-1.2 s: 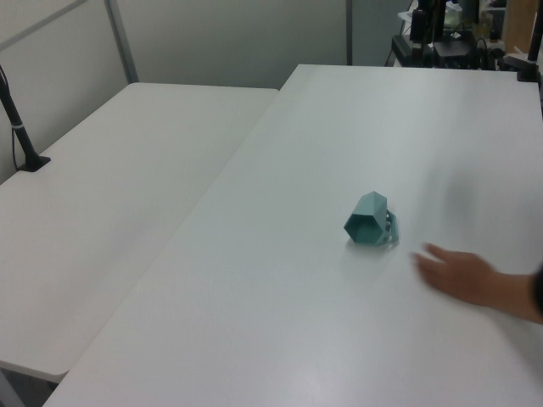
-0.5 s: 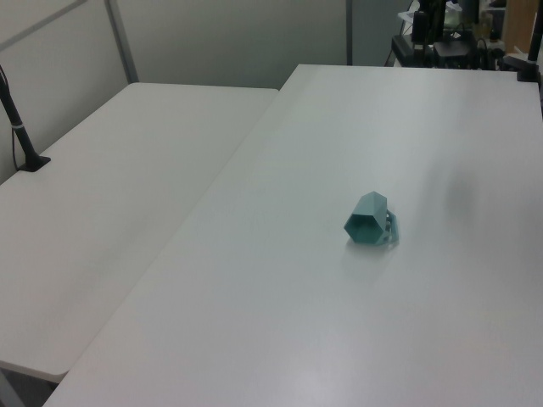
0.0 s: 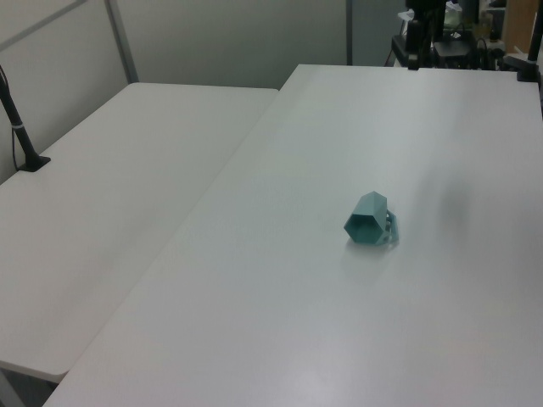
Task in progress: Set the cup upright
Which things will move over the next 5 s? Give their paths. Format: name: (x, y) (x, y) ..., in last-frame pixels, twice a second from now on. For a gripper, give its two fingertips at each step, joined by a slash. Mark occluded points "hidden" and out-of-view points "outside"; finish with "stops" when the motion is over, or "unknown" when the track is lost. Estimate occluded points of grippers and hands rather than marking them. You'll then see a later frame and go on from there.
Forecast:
teal hexagonal cup: (370, 220) (370, 220) (370, 220) (370, 220) (370, 220) hidden hidden hidden hidden hidden (366, 177)
gripper: (423, 54)/(412, 69) (404, 66)/(388, 87) (383, 119)/(365, 152) (376, 157)/(361, 198) (373, 175)/(361, 218) (370, 195)/(362, 238) (366, 196)/(359, 236) (367, 199)/(362, 229) (366, 199)/(364, 208) (368, 197)/(367, 203) (368, 167)/(366, 171)

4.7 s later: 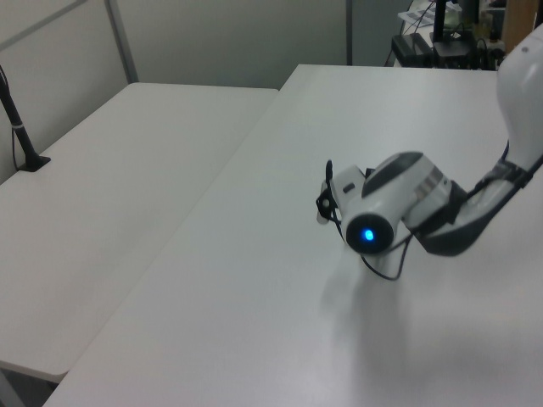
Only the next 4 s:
teal hexagonal cup: hidden (366, 177) (377, 158) (388, 131) (402, 122) (411, 136) (405, 154) (403, 164) (404, 165)
gripper: (367, 191)/(367, 196) (372, 160)/(370, 164) (386, 139)/(384, 142) (399, 110)/(397, 113) (414, 115)/(412, 116) (416, 131)/(415, 132) (409, 150)/(408, 152) (408, 158)/(406, 159) (414, 151)/(403, 160)

